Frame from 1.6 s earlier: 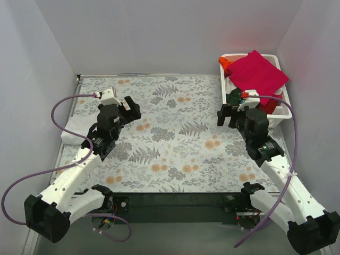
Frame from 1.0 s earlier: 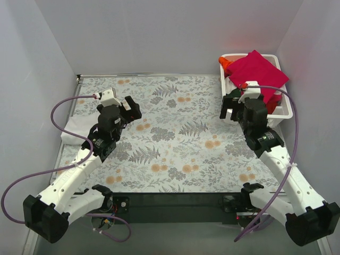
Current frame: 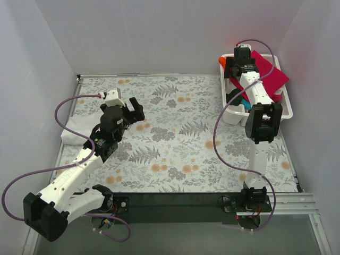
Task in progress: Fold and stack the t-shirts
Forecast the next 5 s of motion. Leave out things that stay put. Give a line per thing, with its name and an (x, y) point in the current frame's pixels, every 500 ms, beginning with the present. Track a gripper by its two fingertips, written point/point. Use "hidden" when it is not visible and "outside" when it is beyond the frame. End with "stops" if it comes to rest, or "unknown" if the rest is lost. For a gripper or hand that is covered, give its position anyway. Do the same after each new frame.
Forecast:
crimson t-shirt: (258, 76) (235, 82) (211, 88) (194, 109) (187, 133) (186, 130) (186, 130) (185, 130) (182, 131) (176, 125) (174, 132)
robot's left gripper: (122, 110)/(142, 106) (123, 110)/(143, 106) (124, 110)/(143, 106) (128, 114)/(146, 110) (157, 135)/(173, 136) (157, 124)/(171, 124) (162, 123)/(172, 123) (166, 126)/(169, 126) (165, 121)/(167, 121) (158, 121)/(160, 121) (127, 104)/(131, 102)
robot's right gripper: (230, 75)/(246, 76) (243, 69)/(245, 69) (224, 54)/(227, 53) (196, 97)/(214, 91) (196, 133)/(212, 129) (193, 136)/(208, 131) (192, 137)/(206, 133) (191, 138)/(205, 134) (186, 133)/(199, 129) (191, 132)/(193, 132) (205, 120)/(212, 118)

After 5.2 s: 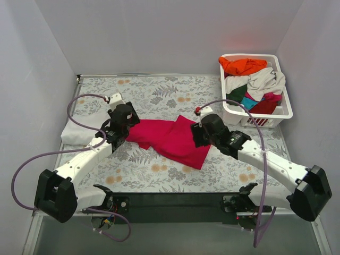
robot's left gripper: (125, 118)/(135, 114) (143, 117)/(153, 114) (168, 116)/(179, 117) (166, 121)/(174, 122) (166, 121)/(168, 121) (147, 116)/(149, 116) (139, 122)/(141, 122) (137, 125)/(139, 124) (130, 122)/(132, 121) (123, 119)/(125, 118) (123, 126)/(125, 125)
robot's right gripper: (193, 139)/(204, 134) (169, 131)/(178, 127) (196, 125)/(206, 123) (198, 127)/(209, 125) (193, 126)/(203, 124) (176, 126)/(185, 123) (159, 141)/(167, 136) (153, 142)/(158, 139) (167, 133)/(169, 132) (212, 124)/(213, 124) (216, 133)/(229, 131)

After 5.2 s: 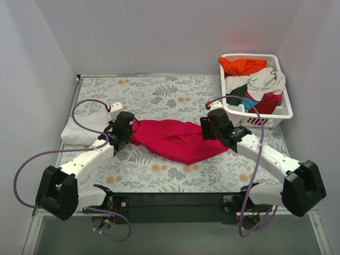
crimson t-shirt: (178, 140) (178, 140) (178, 140) (170, 110) (165, 103) (163, 130) (162, 141) (162, 141) (162, 141) (163, 137) (168, 119)
robot's left gripper: (123, 128)/(125, 127) (125, 128)/(127, 128) (125, 128)/(127, 127) (116, 103)/(118, 102) (101, 58)/(103, 56) (105, 89)/(108, 88) (112, 107)/(114, 106) (117, 111)/(119, 110) (118, 111)/(120, 110) (118, 111)/(120, 110) (113, 99)/(115, 98)
robot's right gripper: (204, 132)/(216, 130) (192, 139)/(200, 136) (195, 140)/(197, 139) (204, 108)/(206, 108) (227, 70)/(229, 69) (208, 110)/(218, 106) (202, 142)/(212, 139) (197, 148)/(206, 146) (198, 151)/(202, 150) (201, 145)/(203, 145) (210, 115)/(212, 114)

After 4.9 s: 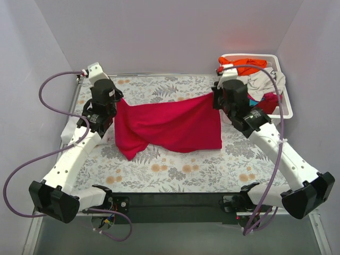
crimson t-shirt: (167, 125) (173, 95) (179, 108) (178, 140) (163, 124) (164, 71) (165, 103) (167, 124) (168, 136) (168, 140) (168, 140)
robot's left gripper: (111, 87)/(113, 86) (101, 49)/(104, 48) (60, 49)/(63, 50) (93, 42)/(96, 42) (134, 69)/(136, 69) (98, 17)/(101, 17) (80, 40)/(83, 40) (57, 27)/(61, 28) (128, 65)/(131, 65) (131, 79)/(144, 78) (128, 97)/(144, 93)
robot's right gripper: (213, 95)/(215, 95) (230, 55)/(233, 54) (284, 61)/(287, 59) (253, 55)/(256, 53) (205, 73)/(207, 72) (218, 39)/(220, 38) (246, 64)/(249, 62) (272, 58)/(275, 56) (224, 76)/(226, 75) (203, 87)/(213, 84) (193, 99)/(204, 96)

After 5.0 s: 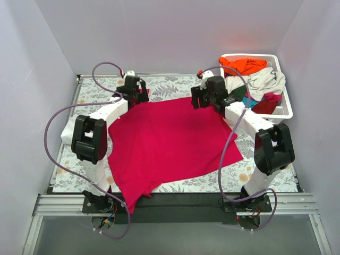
crimson t-shirt: (168, 140) (168, 140) (167, 134) (165, 125) (164, 121) stops
robot's left gripper: (129, 102)/(144, 98) (131, 118)/(145, 115) (130, 105)/(144, 101) (130, 95)/(144, 91) (132, 94)/(145, 90) (138, 92)/(153, 89) (119, 124)/(135, 118) (108, 149)/(121, 137) (108, 173)/(120, 159) (112, 179)/(122, 168) (114, 176)/(123, 166)
robot's right gripper: (192, 102)/(203, 99) (191, 117)/(199, 115) (187, 118)/(195, 116) (184, 106)/(192, 105) (185, 99)/(193, 98) (190, 100)/(199, 98) (201, 126)/(211, 124) (206, 133)/(216, 132) (207, 137)/(219, 135) stops

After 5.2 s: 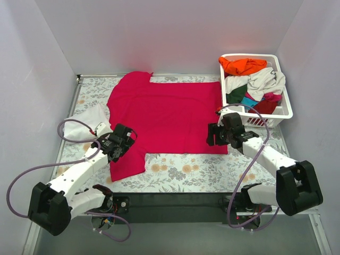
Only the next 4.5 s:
crimson t-shirt: (164, 121) (164, 121) (164, 121) (164, 119) (164, 116) (164, 114) stops
robot's left gripper: (118, 154)/(129, 142) (135, 137)/(149, 130) (138, 132)/(152, 127) (139, 129)/(152, 123) (139, 123)/(153, 118) (133, 134)/(148, 127) (122, 166)/(136, 156) (121, 174)/(134, 165) (124, 170)/(134, 163) (132, 165)/(134, 164)
robot's right gripper: (207, 140)/(218, 139) (200, 121)/(210, 120) (192, 106)/(201, 105) (190, 101)/(200, 100) (190, 97)/(199, 95) (190, 90)/(200, 87) (205, 108)/(217, 104) (208, 107)/(220, 103) stops

